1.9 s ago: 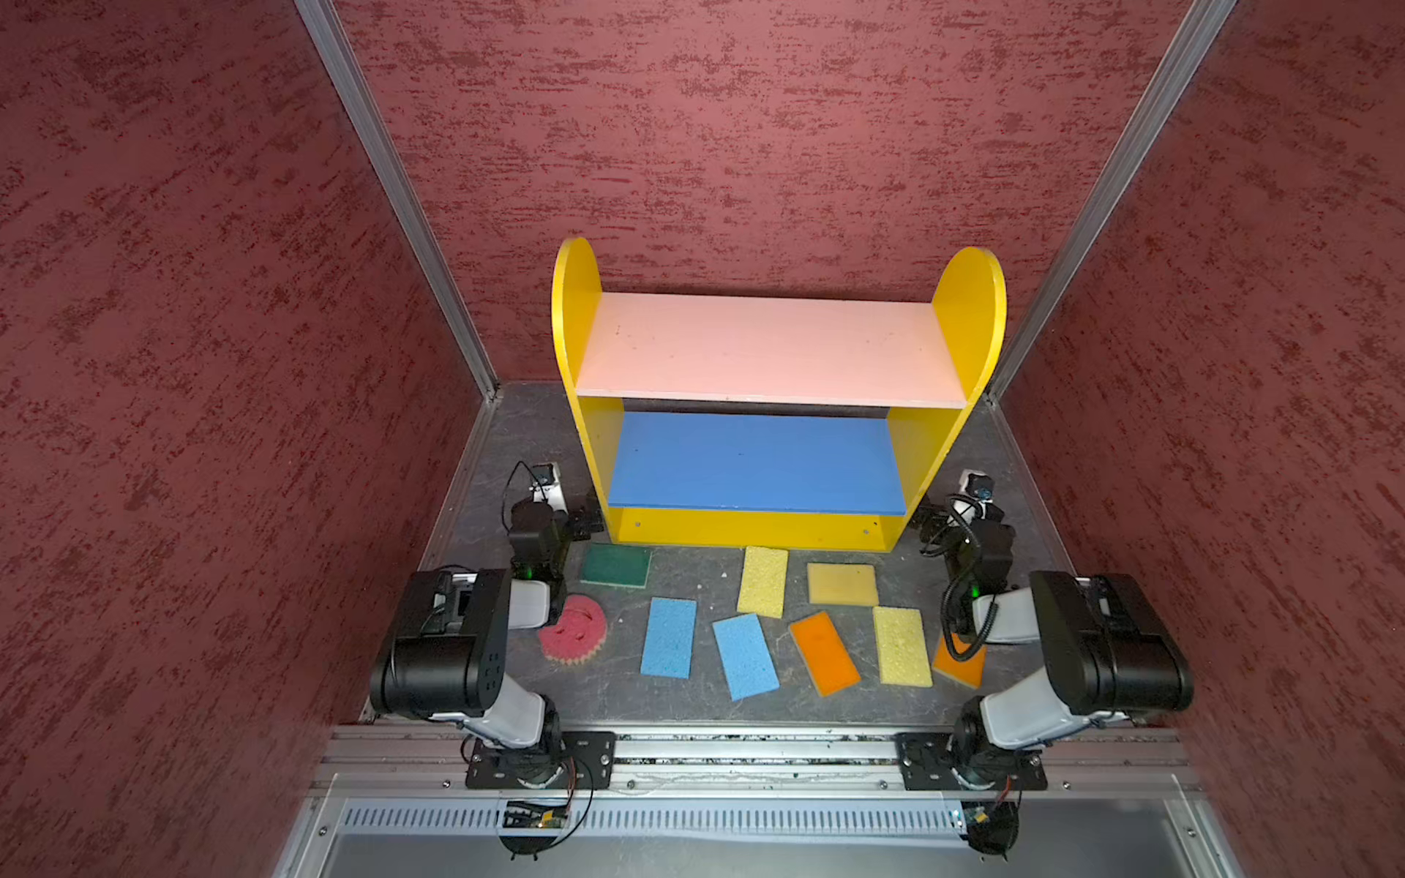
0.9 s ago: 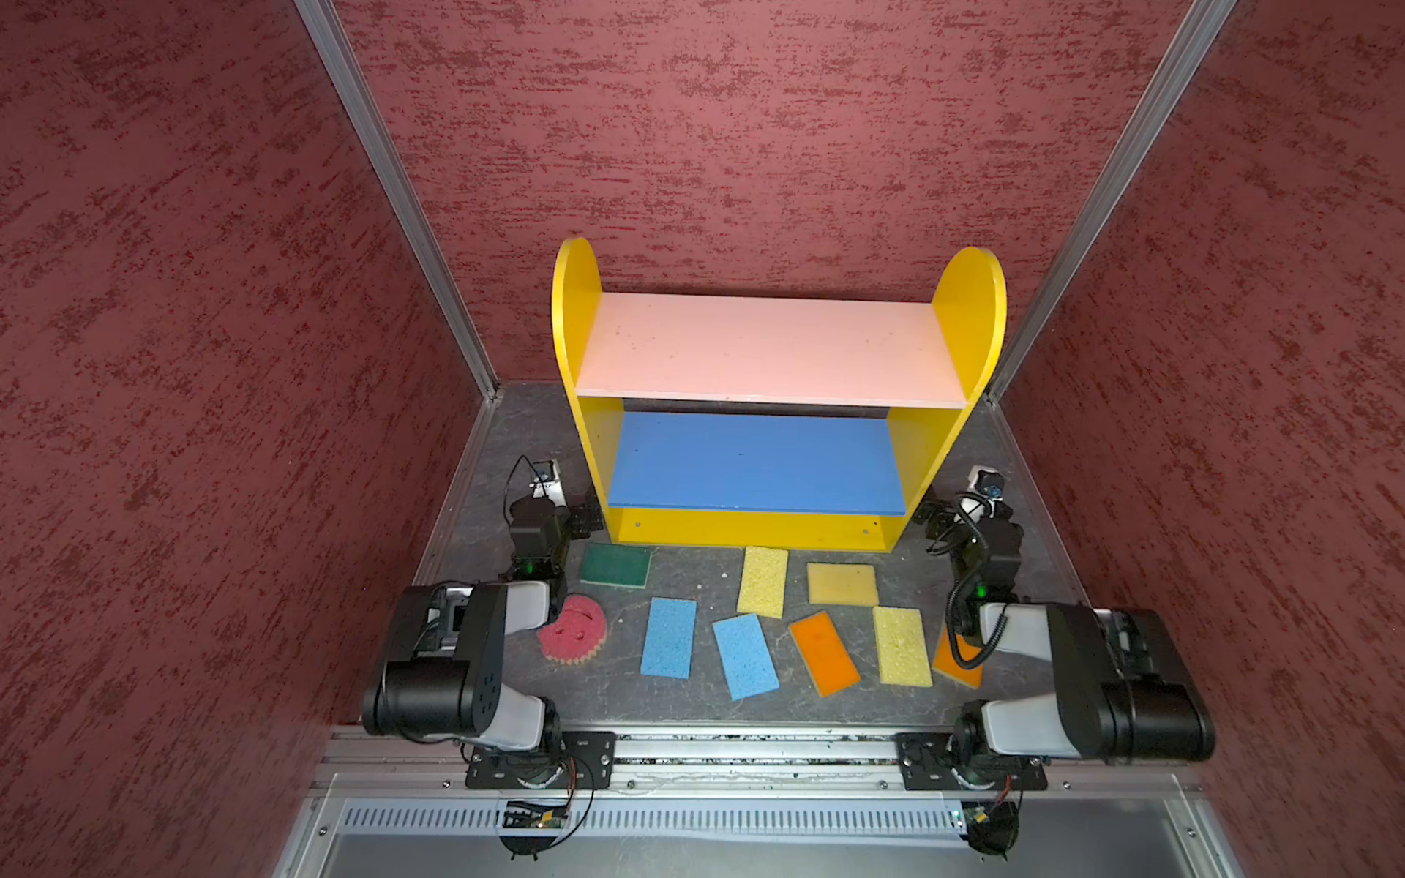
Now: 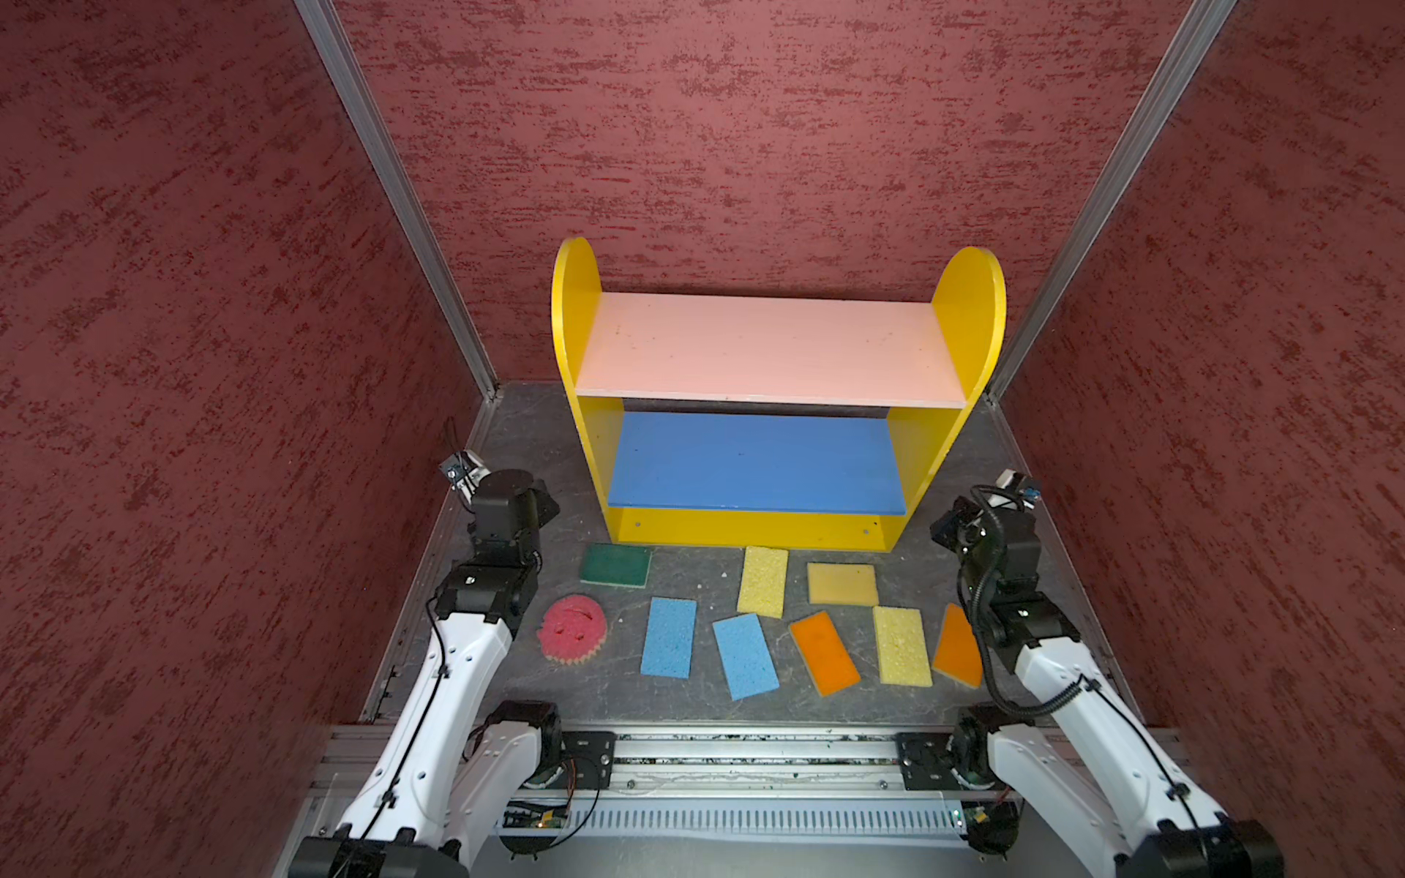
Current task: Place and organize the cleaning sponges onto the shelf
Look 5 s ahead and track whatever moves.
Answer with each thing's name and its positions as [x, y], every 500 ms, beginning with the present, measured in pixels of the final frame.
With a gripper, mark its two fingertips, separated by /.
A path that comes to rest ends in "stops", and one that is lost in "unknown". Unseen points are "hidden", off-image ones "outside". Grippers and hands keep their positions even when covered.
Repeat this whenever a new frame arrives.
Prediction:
yellow shelf with pink and blue boards: [768, 410] [768, 410] [766, 400] [763, 389] [764, 372] [766, 362] stops
robot's left gripper: [506, 493]/[522, 480] [542, 514]/[561, 501] [590, 514]/[591, 513] [602, 492]/[603, 491] [613, 479]/[614, 478] [617, 468]/[618, 467] [604, 460]/[605, 459] [573, 555]/[592, 541] [554, 588]/[574, 569] stops
robot's right gripper: [954, 499]/[954, 499] [924, 514]/[924, 514] [908, 516]/[908, 516] [898, 491]/[898, 491] [900, 457]/[900, 457] [896, 446]/[896, 446] [901, 462]/[901, 462] [872, 553]/[872, 553] [742, 568]/[750, 565] [656, 543]/[670, 535] [641, 553]/[655, 543]

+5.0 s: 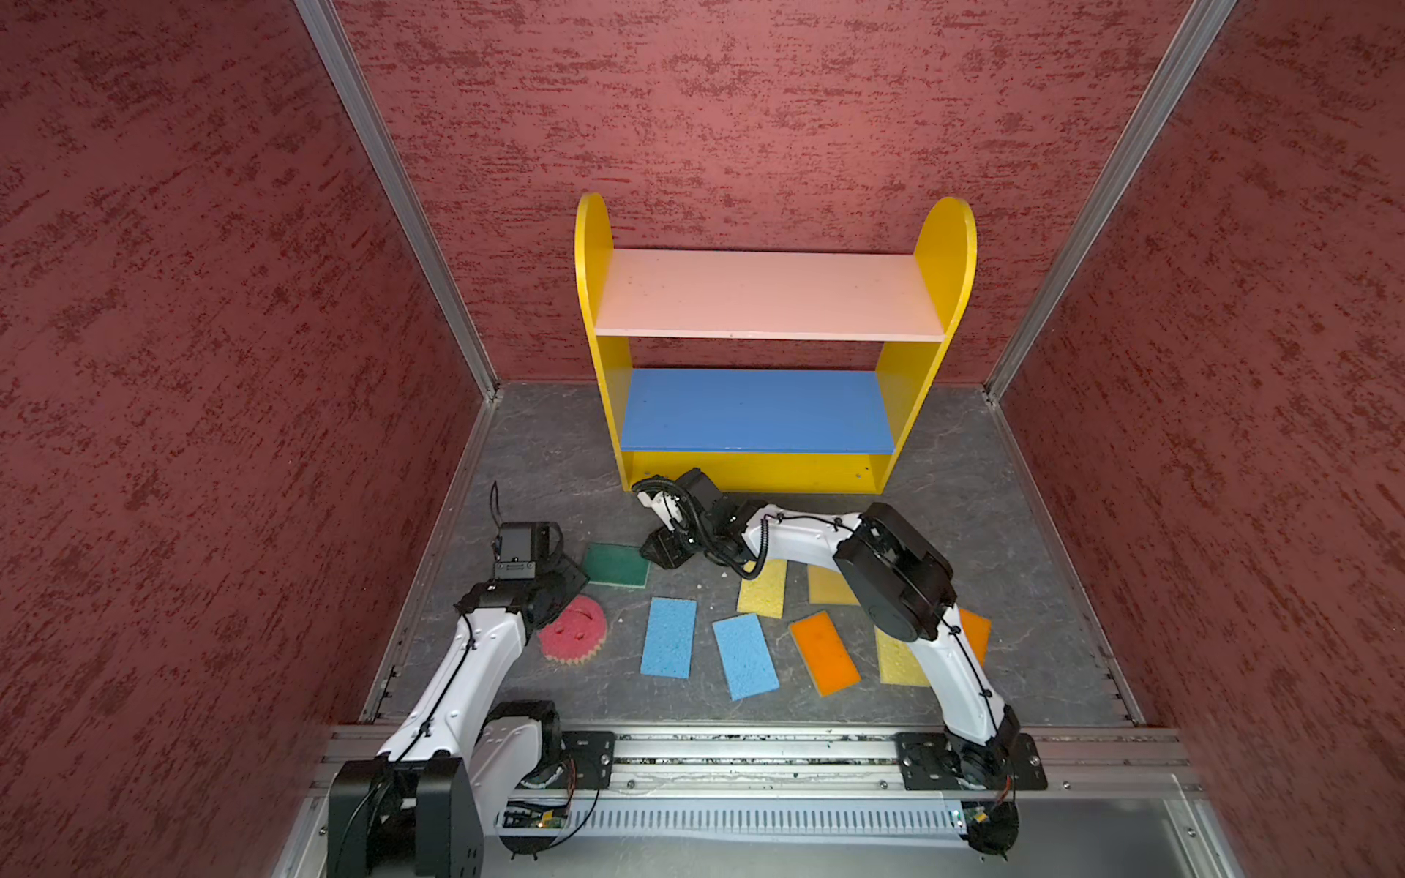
green sponge: [615, 564] [612, 566] [608, 566] [647, 540] [664, 524] [651, 522] [636, 518] [620, 495] [620, 481] stops
robot's left gripper: [562, 592]/[581, 571] [569, 587]/[583, 571] [563, 575]/[583, 554] [572, 573]/[592, 551] [608, 561]/[642, 528] [633, 531]/[647, 511] [634, 516]/[637, 513] [616, 494]/[617, 491] [625, 479]/[627, 476] stops
robot's right gripper: [641, 553]/[655, 543] [637, 556]/[643, 551] [637, 548]/[637, 548] [685, 536]/[685, 536] [695, 515]/[695, 515] [675, 517]/[675, 517] [667, 525]/[679, 529] [657, 492]/[676, 490] [654, 490]/[670, 488] [655, 486]/[655, 486] [651, 486]/[654, 487]

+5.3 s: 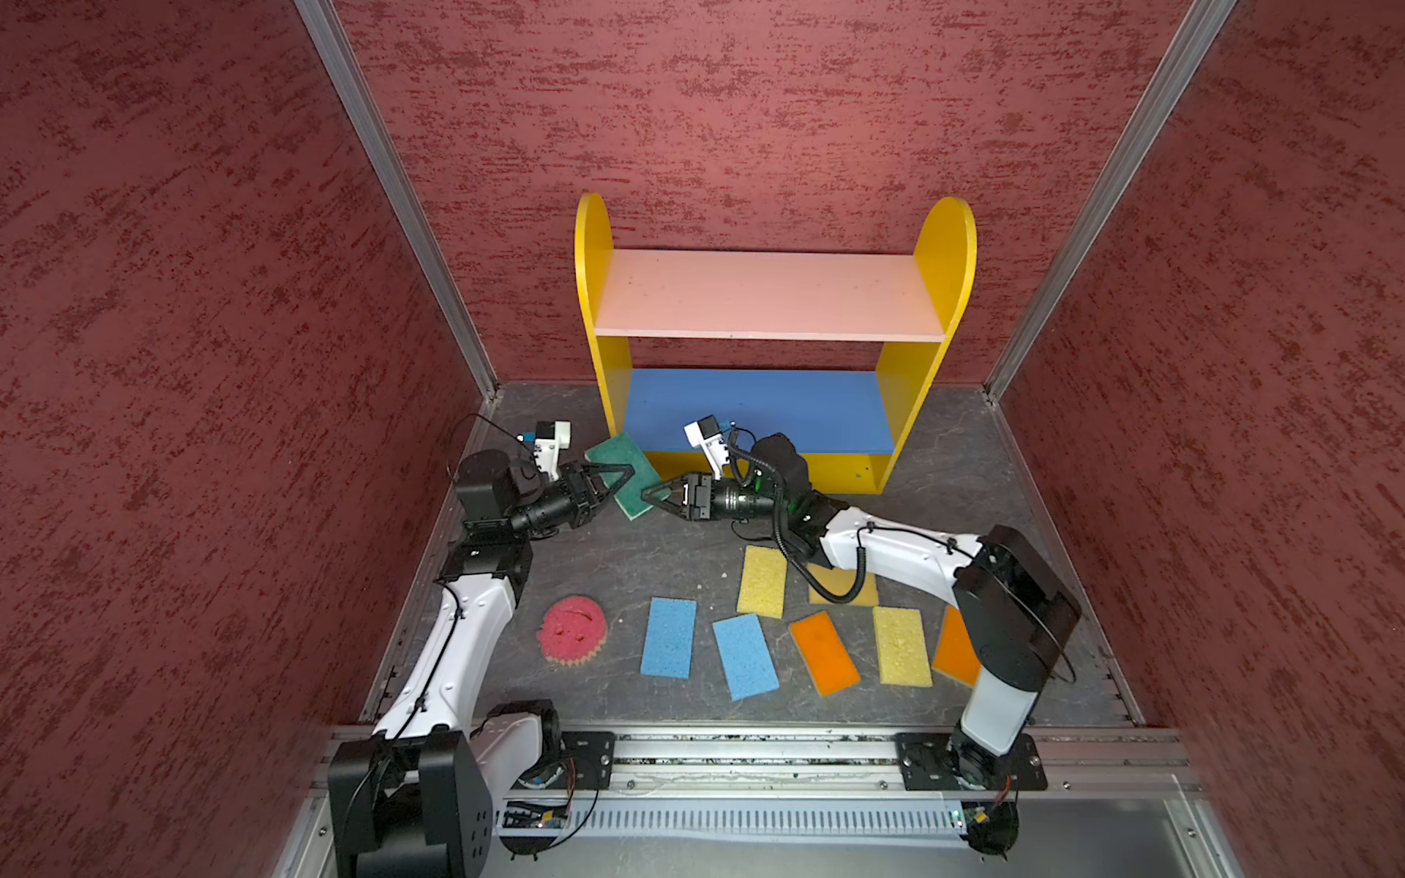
green sponge: [626, 476] [640, 485] [655, 494] [670, 503] [679, 475] [686, 463] stops
robot's left gripper: [631, 472]/[632, 470] [639, 474]/[641, 469] [633, 482]/[649, 462] [599, 499]/[632, 480] [600, 514]/[635, 496] stops
robot's right gripper: [641, 496]/[649, 497] [641, 512]/[642, 512] [653, 521]/[654, 521] [666, 528]/[666, 529] [668, 491]/[668, 492] [676, 483]/[678, 485] [677, 481]/[686, 493] [695, 496]/[700, 501] [697, 492]/[697, 493] stops

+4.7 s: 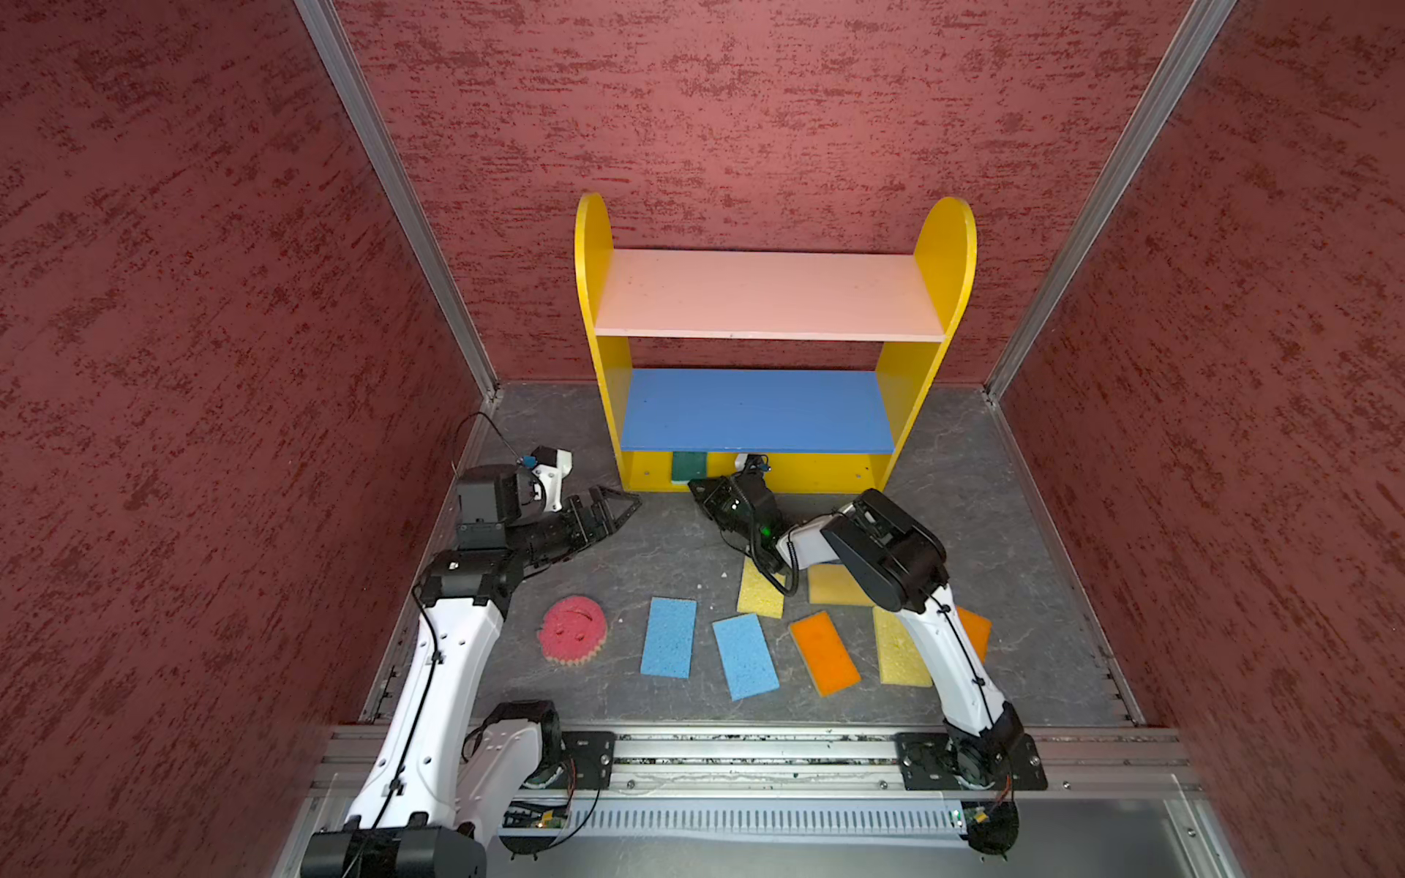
light blue sponge: [744, 656] [744, 656] [744, 656] [744, 656] [744, 656] [744, 656] [742, 656] [738, 656] [727, 646] [714, 596] [700, 585]
robot's left gripper: [605, 522]/[638, 501] [604, 521]/[637, 500] [651, 544]/[685, 529] [719, 574]/[749, 567] [739, 569]/[760, 562] [705, 547]/[729, 537] [649, 565]/[684, 545] [644, 582]/[677, 561] [629, 603]/[663, 578] [658, 568]/[695, 544] [702, 541]/[711, 535]
robot's right gripper: [694, 481]/[694, 481] [694, 499]/[695, 500] [725, 527]/[730, 530] [783, 594]/[802, 597] [766, 596]/[785, 600] [754, 594]/[780, 593] [751, 656]/[774, 646] [744, 662]/[752, 659] [738, 648]/[738, 648] [733, 593]/[733, 593] [712, 590]/[712, 590]

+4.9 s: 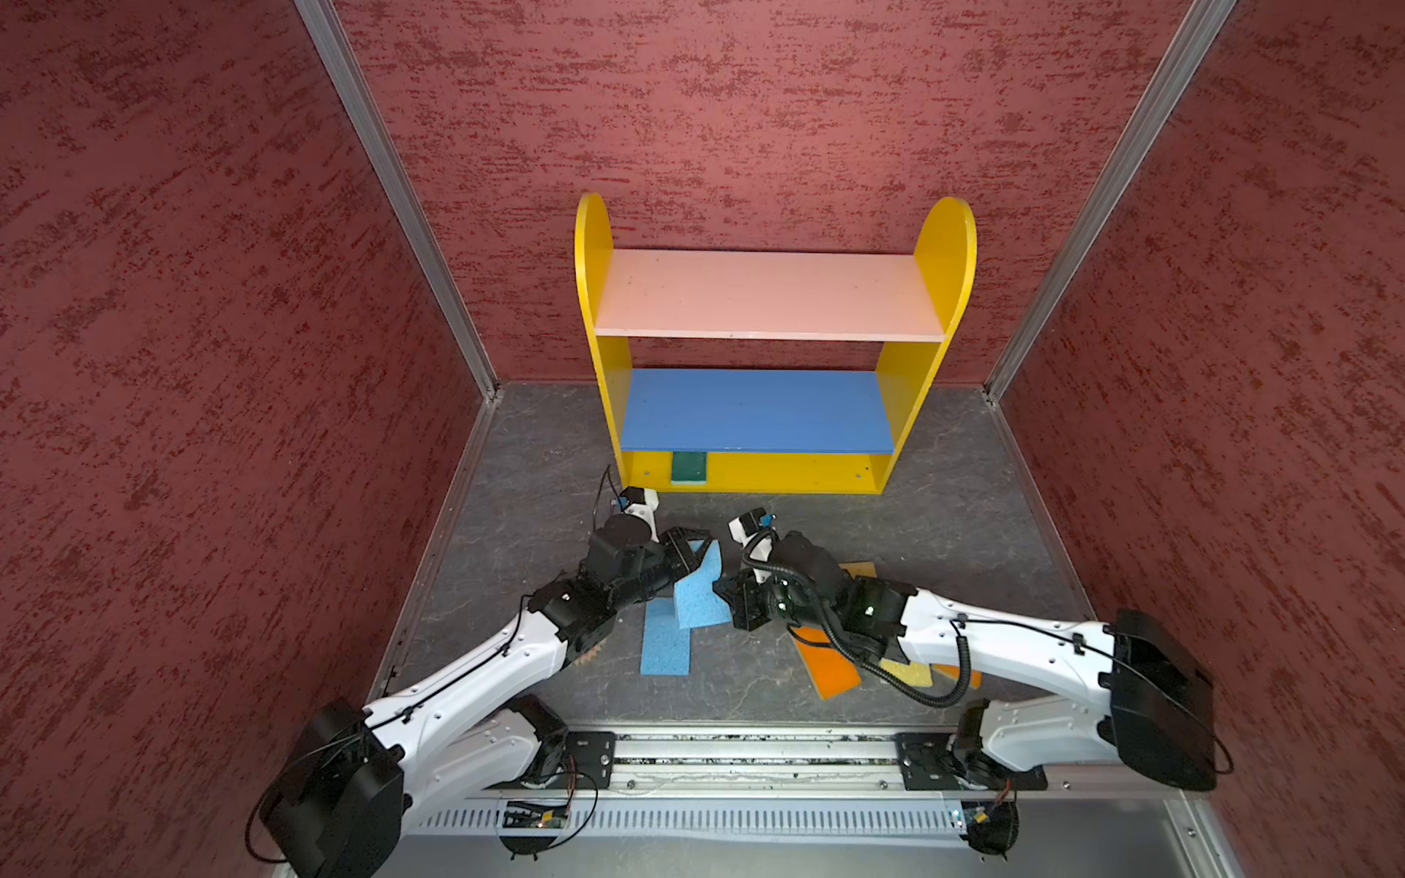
light blue sponge: [700, 586] [700, 577] [700, 567] [704, 587] [712, 651] [716, 676] [716, 676] [722, 650] [732, 603] [735, 586] [738, 568]
robot's left gripper: [700, 544]/[712, 537] [699, 525]/[702, 522] [698, 512]/[701, 509] [685, 516]/[706, 499] [657, 537]/[676, 523] [639, 566]/[662, 548] [632, 571]/[655, 551] [637, 574]/[658, 554] [662, 562]/[692, 538] [738, 527]/[766, 512] [727, 522]/[750, 510]
robot's right gripper: [712, 591]/[712, 591] [709, 592]/[729, 584] [698, 587]/[705, 587] [707, 577]/[707, 577] [738, 598]/[746, 597] [706, 655]/[736, 637] [700, 673]/[723, 659] [713, 656]/[713, 656] [733, 558]/[733, 558] [742, 549]/[742, 549] [753, 550]/[753, 550]

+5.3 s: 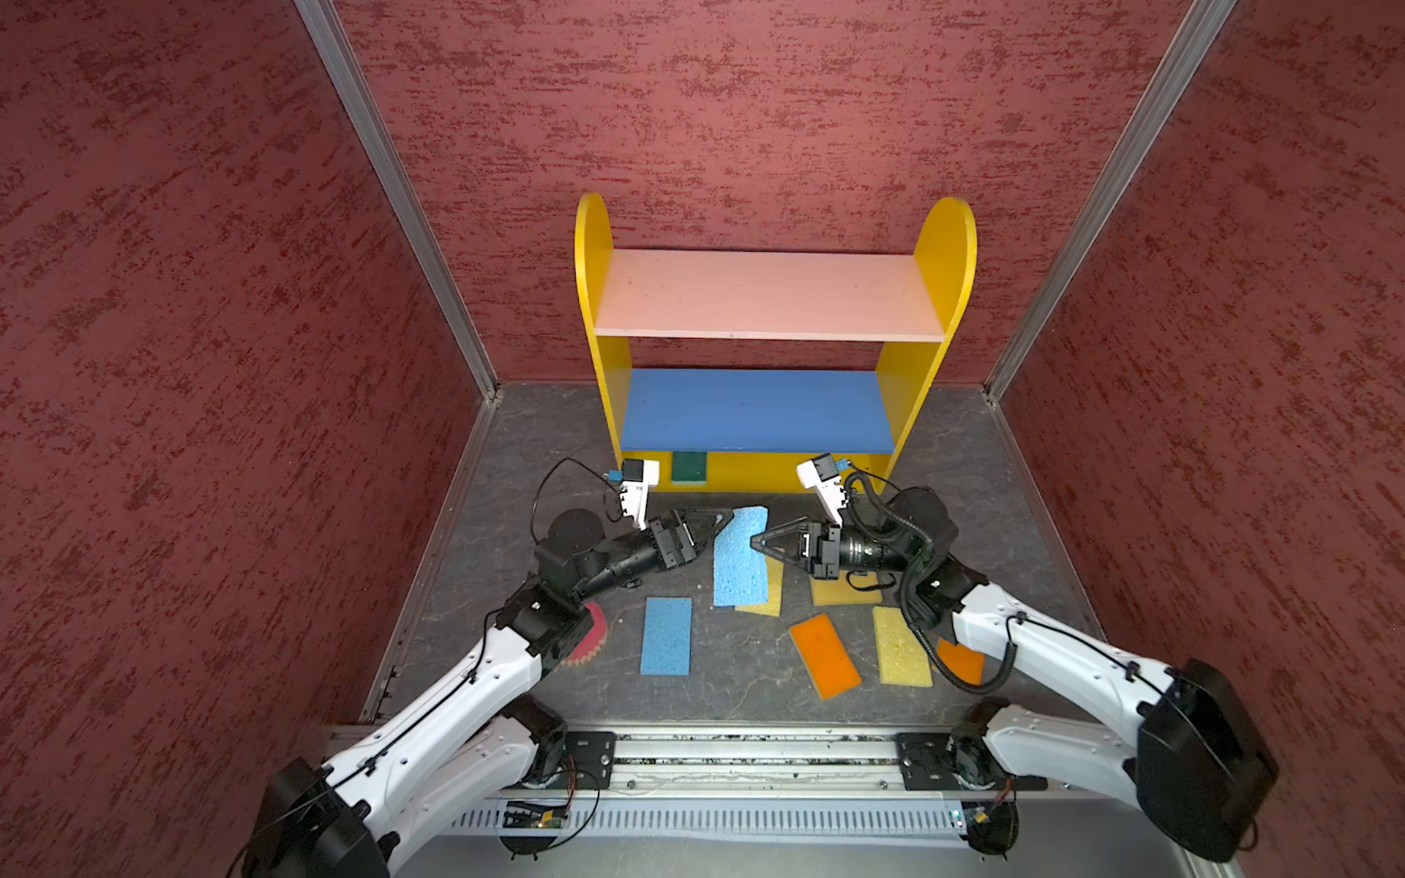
light blue sponge: [740, 558] [741, 556] [743, 552] [735, 543] [727, 536] [726, 528] [732, 517] [742, 511] [745, 498] stops
robot's left gripper: [712, 522]/[731, 513] [732, 527]/[739, 523] [729, 517]/[729, 517] [716, 507]/[717, 507] [706, 502]/[706, 502] [693, 503]/[696, 501] [642, 507]/[670, 492] [611, 533]/[643, 513] [611, 540]/[645, 519] [615, 555]/[645, 535] [608, 563]/[640, 540]
robot's right gripper: [750, 542]/[750, 542] [746, 541]/[746, 541] [755, 532]/[755, 532] [761, 538]/[760, 540] [751, 541]/[758, 538] [735, 551]/[735, 551] [747, 524]/[747, 524] [752, 516]/[752, 516] [758, 507]/[758, 507] [768, 506]/[784, 509] [746, 529]/[746, 529]

